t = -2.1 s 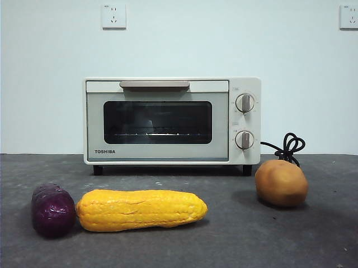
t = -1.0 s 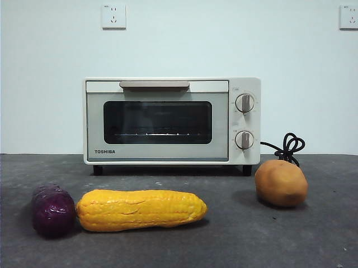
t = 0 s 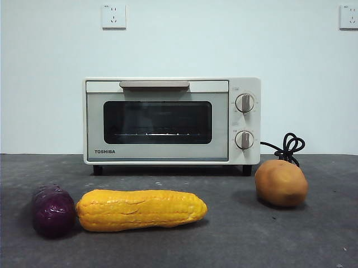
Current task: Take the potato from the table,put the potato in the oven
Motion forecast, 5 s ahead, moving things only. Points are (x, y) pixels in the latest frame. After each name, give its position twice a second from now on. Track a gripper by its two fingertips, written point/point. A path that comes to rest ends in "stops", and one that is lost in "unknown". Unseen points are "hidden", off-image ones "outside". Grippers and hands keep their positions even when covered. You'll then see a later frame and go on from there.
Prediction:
brown potato: (281, 183) (281, 183) (281, 183) (281, 183) (281, 183) (281, 183) (281, 183) (282, 183) (271, 163) (215, 99) (188, 114)
oven door with glass window: (157, 121) (157, 121) (157, 121) (157, 121) (154, 131) (151, 169) stops
left gripper: outside outside (124, 48)/(126, 46) (145, 84)/(148, 81) (150, 83)/(154, 80) (133, 49)/(136, 46) outside outside outside outside outside
right gripper: outside outside outside outside outside outside (282, 92)/(342, 113) (258, 172)/(317, 176) (251, 161)/(296, 162) (198, 94)/(235, 104) (172, 108)/(204, 122)

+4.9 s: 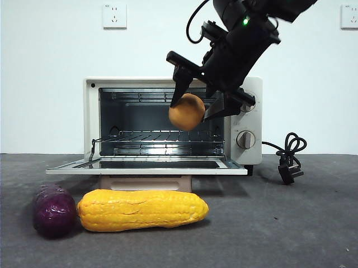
brown potato: (187, 112) (190, 120) (186, 124) (185, 124) (185, 124) (185, 124) (185, 123) (186, 118) (185, 120) stops
oven door with glass window: (151, 169) (151, 169) (151, 169) (151, 169) (151, 169) (151, 168) (152, 161) (155, 127) (157, 121) stops
left gripper: outside outside outside outside (58, 111)/(61, 108) (58, 178)/(60, 175) (72, 173)/(74, 170) (91, 134)/(93, 131) (92, 88)/(94, 85) outside outside
right gripper: (171, 107)/(203, 120) (175, 115)/(205, 129) (177, 102)/(221, 122) (201, 54)/(253, 76) outside outside outside outside outside outside outside

